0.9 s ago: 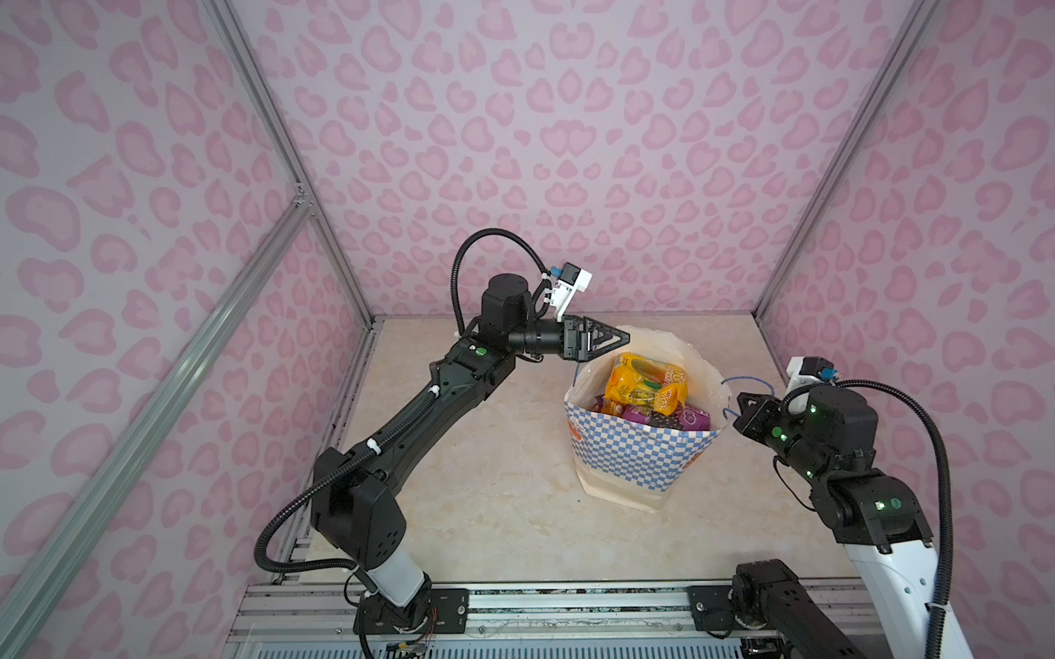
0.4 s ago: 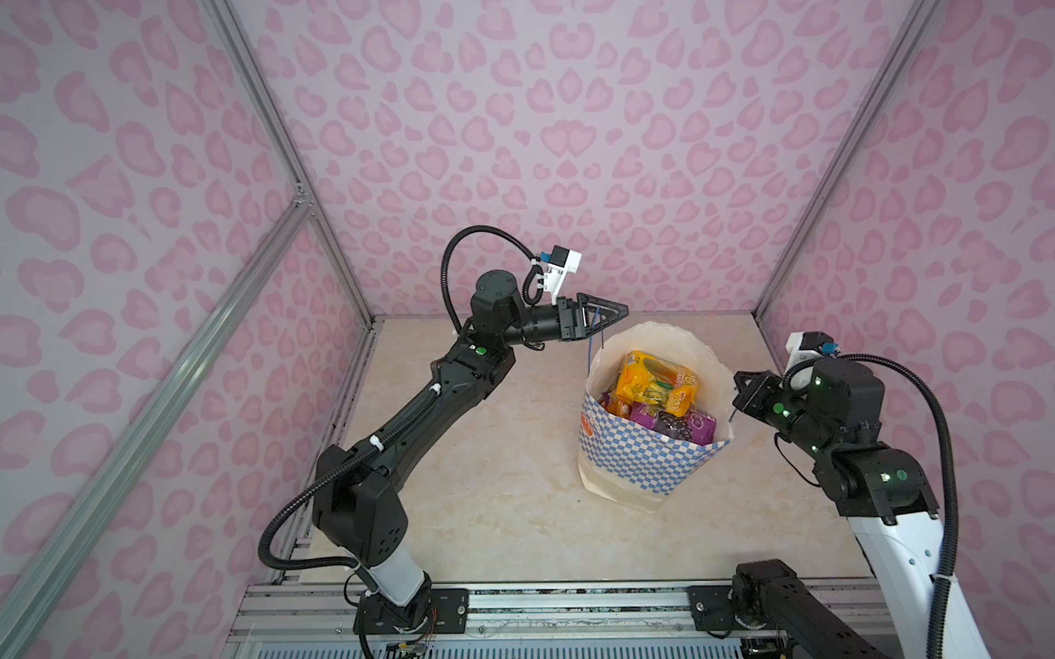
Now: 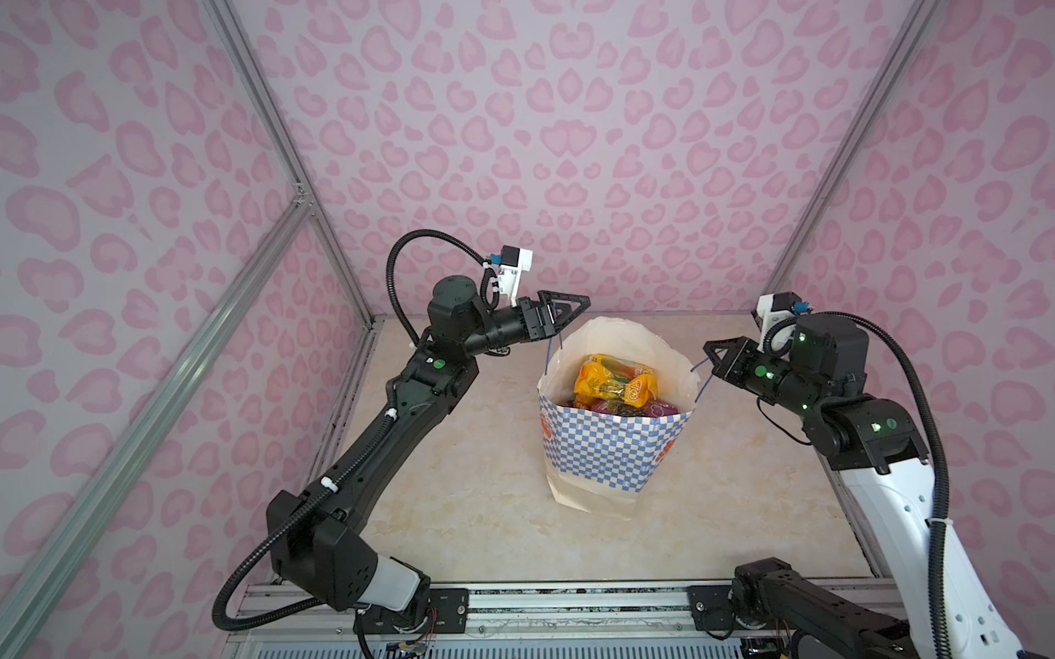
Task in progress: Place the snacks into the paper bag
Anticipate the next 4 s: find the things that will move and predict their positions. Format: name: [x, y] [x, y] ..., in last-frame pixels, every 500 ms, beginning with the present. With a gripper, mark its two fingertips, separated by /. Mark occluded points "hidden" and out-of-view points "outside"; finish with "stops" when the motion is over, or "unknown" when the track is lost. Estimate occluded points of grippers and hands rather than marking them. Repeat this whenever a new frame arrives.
blue checkered paper bag of snacks: [613, 412] [597, 399] stops
robot's left gripper: [570, 306]/[587, 300] [537, 310]/[558, 304] [532, 319]/[554, 316] [534, 328]/[555, 325] [459, 362]/[497, 353] [374, 437]/[414, 412] [378, 427]/[419, 411] [389, 410]/[430, 399] [392, 408]/[433, 398]
robot's right gripper: [707, 344]/[708, 344] [674, 322]/[675, 323] [669, 326]/[675, 329] [676, 316]/[712, 333] [733, 356]/[779, 376] [758, 410]/[803, 438] [746, 427]/[789, 452] [699, 407]/[742, 413] [688, 398]/[729, 398]

